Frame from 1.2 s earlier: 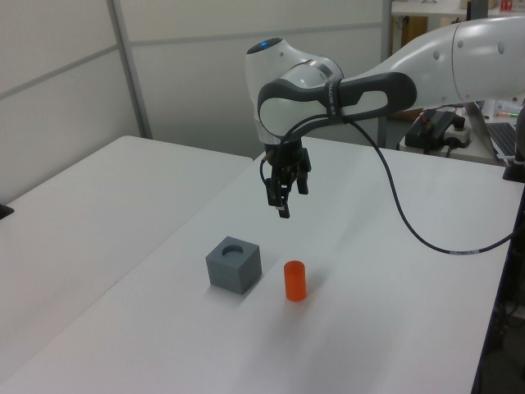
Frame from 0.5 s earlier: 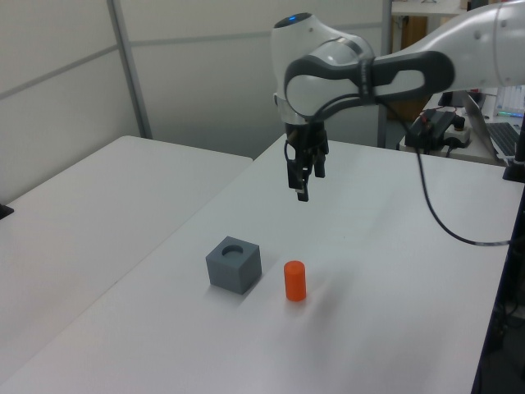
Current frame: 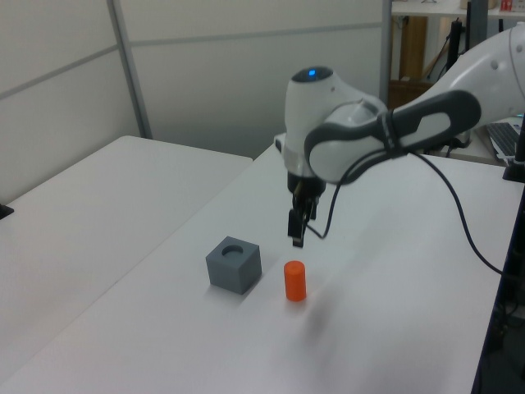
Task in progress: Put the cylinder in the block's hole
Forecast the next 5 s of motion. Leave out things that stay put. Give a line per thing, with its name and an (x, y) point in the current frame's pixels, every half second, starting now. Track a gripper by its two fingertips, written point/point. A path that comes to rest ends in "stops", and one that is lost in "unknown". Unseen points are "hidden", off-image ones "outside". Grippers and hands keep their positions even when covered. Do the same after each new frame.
orange cylinder: (295, 281) (295, 281) (291, 278) (279, 263) (247, 223) (239, 232) (238, 237) (236, 238) (233, 241) stops
gripper: (310, 218)/(298, 243) (297, 253)/(287, 280) (297, 266)/(290, 285) (283, 245)/(275, 258) (255, 205)/(243, 214) (246, 219)/(234, 229) (245, 223)/(233, 232) (243, 223)/(232, 232) (241, 224)/(228, 234) (267, 205)/(247, 225) (309, 190)/(290, 213)

